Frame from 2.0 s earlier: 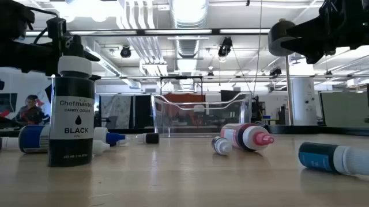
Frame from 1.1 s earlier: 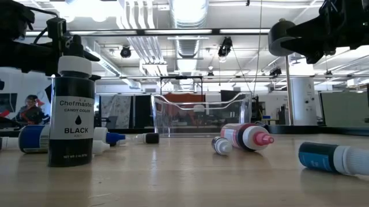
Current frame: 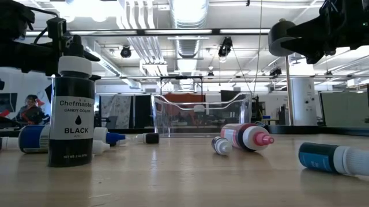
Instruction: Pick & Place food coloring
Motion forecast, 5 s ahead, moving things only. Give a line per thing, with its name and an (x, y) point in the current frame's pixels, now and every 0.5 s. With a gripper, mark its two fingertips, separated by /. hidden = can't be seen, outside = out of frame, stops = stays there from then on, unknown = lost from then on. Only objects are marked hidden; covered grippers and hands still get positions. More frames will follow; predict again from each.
robot's right gripper: (285, 34)/(280, 45) (284, 32)/(280, 48) (273, 29)/(274, 49) (261, 56)/(270, 76) (278, 94)/(265, 97) (259, 126)/(242, 123) (253, 137)/(240, 130) (245, 134)/(235, 127) (245, 138)/(235, 131) (250, 143)/(242, 138) (251, 144)/(245, 141)

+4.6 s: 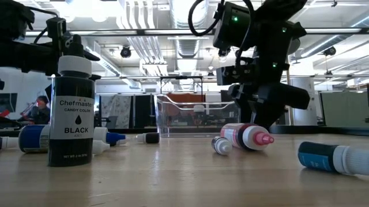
small white-capped dropper bottle: hidden hidden hidden hidden (234, 75) (233, 86) (232, 105) (231, 123) (231, 126) stops
robot's right gripper: (250, 143)/(242, 138) (249, 143)/(244, 141) (242, 141)/(242, 140) (243, 143)/(244, 142) (231, 78)/(233, 79) (231, 70)/(241, 75) (310, 47)/(307, 59) outside/(365, 51) outside outside outside

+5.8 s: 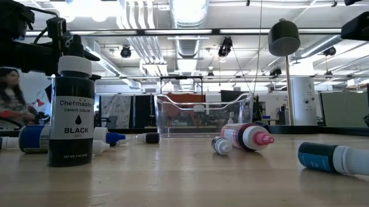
large purple food coloring bottle: hidden hidden (278, 78) (238, 71) (234, 105) (236, 108) (237, 111) (239, 114) stops
robot's right gripper: outside outside (279, 56)/(284, 59) (238, 58)/(244, 60) (232, 92)/(237, 92) (232, 96)/(240, 97) (232, 82)/(241, 83) (246, 57)/(252, 68) (251, 77)/(278, 88) (237, 120)/(274, 129) (234, 133)/(266, 138)

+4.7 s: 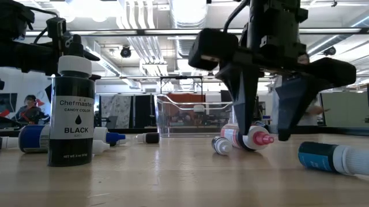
large pink food coloring bottle: (246, 137) (247, 137) (248, 136) (258, 108) (300, 70) (368, 59) hidden hidden hidden hidden hidden
robot's left gripper: (98, 79)/(100, 66) (98, 79)/(100, 66) (98, 79)/(100, 66) (100, 72)/(101, 59) (100, 71)/(101, 58) (99, 79)/(100, 65) (98, 79)/(100, 66) (99, 79)/(100, 66) (99, 79)/(100, 66) (99, 79)/(100, 66) (100, 60)/(100, 48)
robot's right gripper: (245, 135)/(280, 140) (239, 134)/(267, 138) (244, 141)/(270, 144) (250, 137)/(263, 139) (335, 37)/(347, 42) outside outside outside outside outside (321, 92)/(326, 90)

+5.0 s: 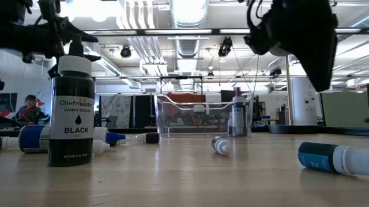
large black food coloring bottle: (72, 108) (72, 108) (72, 108) (72, 108) (72, 108) (72, 108) (73, 108) (73, 108) (73, 107) (73, 107) (135, 50)
robot's left gripper: (100, 60)/(100, 48) (86, 54)/(82, 43) (91, 38)/(82, 27) (95, 25)/(84, 12) (83, 13)/outside (67, 58)/(42, 40) (86, 67)/(68, 54) (93, 77)/(76, 67) (90, 69)/(79, 62) (88, 69)/(80, 63) (159, 12)/(160, 7)
robot's right gripper: (321, 92)/(326, 90) (250, 73)/(260, 87) (215, 58)/(234, 69) (233, 25)/(248, 35) (249, 25)/(258, 33) (253, 27)/(261, 35) (255, 29)/(262, 37) (257, 30)/(264, 38) (257, 30)/(264, 38) (258, 32)/(265, 39) (275, 4)/(280, 17)

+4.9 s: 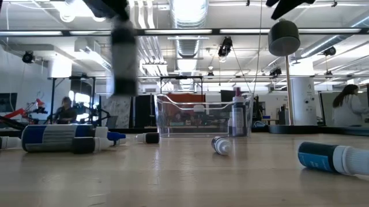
large black food coloring bottle: (124, 53) (179, 38) (177, 82) (173, 113) (173, 116) stops
robot's left gripper: (139, 24)/(138, 18) (177, 26)/(181, 24) (179, 70)/(181, 70) (176, 98)/(179, 98) (173, 104)/(176, 104) (172, 102)/(178, 102) (180, 60)/(185, 57) (186, 34)/(190, 26) (189, 40)/(193, 33) stops
robot's right gripper: (268, 8)/(273, 19) (293, 7)/(295, 19) (285, 23)/(295, 32) (283, 30)/(297, 40) (283, 30)/(296, 39) (283, 30)/(296, 39) (324, 38)/(329, 49) outside outside outside outside

